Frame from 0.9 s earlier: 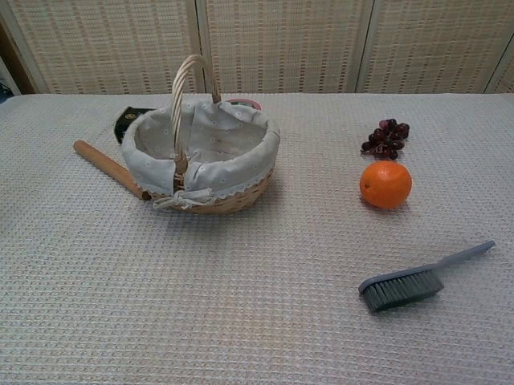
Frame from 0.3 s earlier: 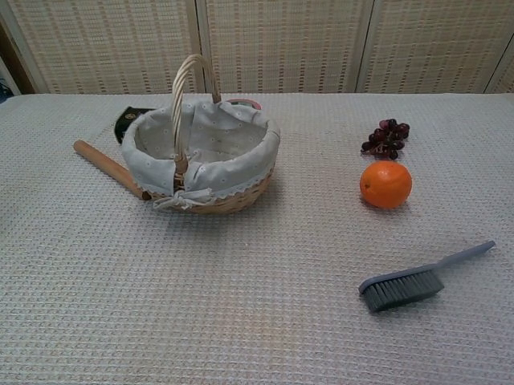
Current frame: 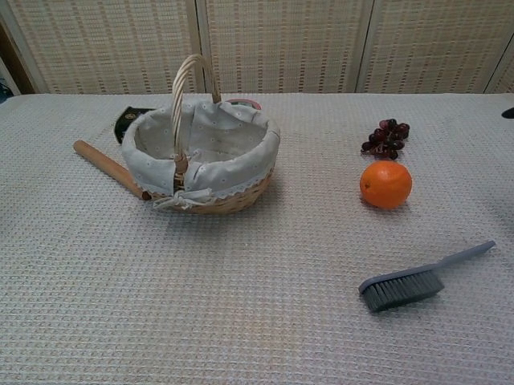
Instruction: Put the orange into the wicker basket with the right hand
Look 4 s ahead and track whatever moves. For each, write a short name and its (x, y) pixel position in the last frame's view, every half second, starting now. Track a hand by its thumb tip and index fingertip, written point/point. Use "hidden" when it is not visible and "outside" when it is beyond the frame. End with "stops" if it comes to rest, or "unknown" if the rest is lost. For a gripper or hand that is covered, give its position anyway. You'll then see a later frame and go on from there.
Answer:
orange: (385, 184) (385, 184) (385, 184) (372, 157) (315, 108) (270, 113) (245, 122) (219, 149) (217, 156)
right robot hand: (512, 188)/(503, 115) (382, 210)/(369, 138) (370, 209)/(363, 148) (347, 175)/(346, 120) (287, 127)/(287, 77) (243, 133)/(244, 89) (231, 131)/(231, 65) (260, 122)/(255, 39) (445, 82)/(463, 7)

